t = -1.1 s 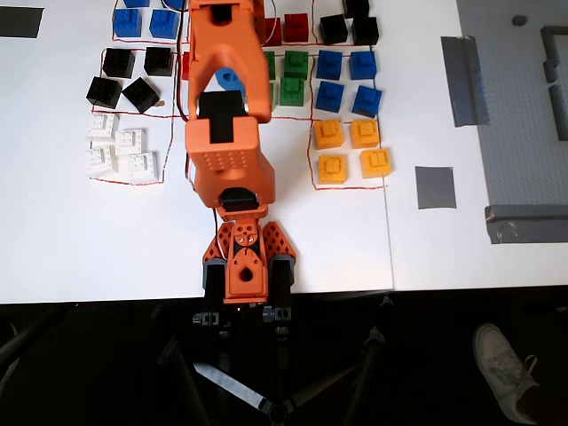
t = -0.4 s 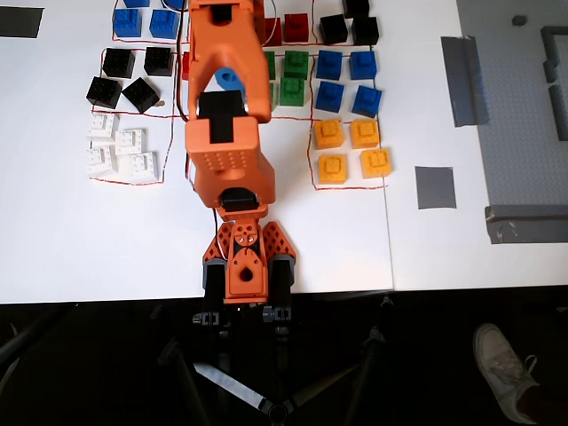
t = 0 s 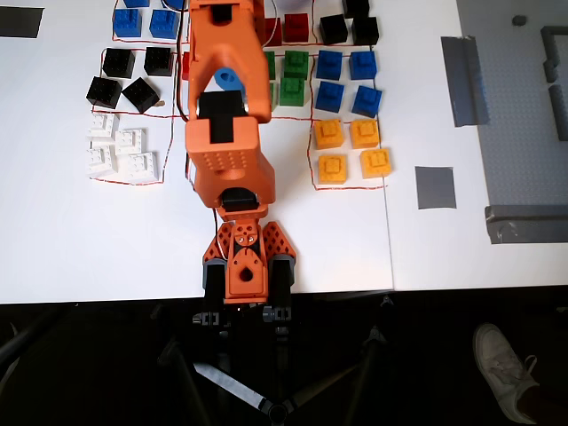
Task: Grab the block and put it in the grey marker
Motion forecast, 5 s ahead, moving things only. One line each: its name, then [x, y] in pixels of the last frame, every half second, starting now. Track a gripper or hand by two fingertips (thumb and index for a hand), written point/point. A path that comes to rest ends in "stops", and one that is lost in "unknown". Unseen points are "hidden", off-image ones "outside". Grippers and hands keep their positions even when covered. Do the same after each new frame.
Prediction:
orange robot gripper: [215, 62]/[245, 62] [206, 62]/[236, 59] [180, 68]/[212, 59] [171, 64]/[204, 53] [171, 66]/[204, 55] [177, 69]/[209, 59] [181, 70]/[208, 62] [213, 70]/[237, 67] [264, 71]/[287, 74] [315, 72]/[337, 82] [368, 103]/[384, 119]
human hand: outside [308, 9]/[295, 10] [306, 9]/[292, 9] outside outside [229, 5]/[216, 11] [407, 17]/[405, 31] [470, 19]/[472, 38] [379, 12]/[373, 27] [287, 4]/[275, 17] [252, 2]/[237, 11]

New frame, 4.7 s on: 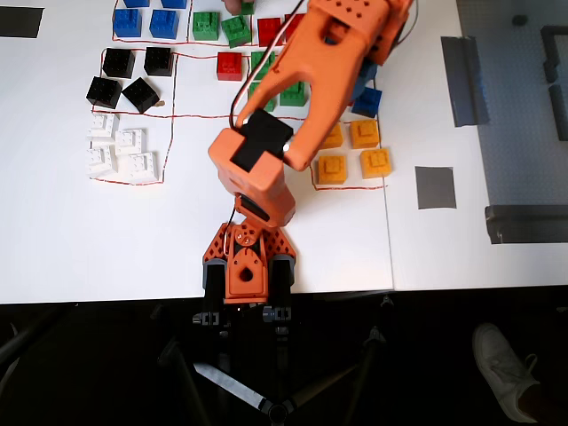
red block: hidden hidden [438, 175] [453, 180] [454, 185] stops
orange robot gripper: [335, 73]/[357, 85] [389, 123]/[403, 141] [436, 163]/[443, 186] [450, 168]/[456, 191] [450, 170]/[457, 198] [463, 165]/[470, 197] [412, 132]/[427, 157] [312, 81]/[340, 94] [242, 66]/[275, 69] [217, 69]/[250, 69] [213, 69]/[247, 68]
human hand: [250, 1]/[235, 12] [253, 3]/[238, 9] [256, 4]/[240, 7] outside outside [264, 21]/[247, 35] outside outside outside outside outside

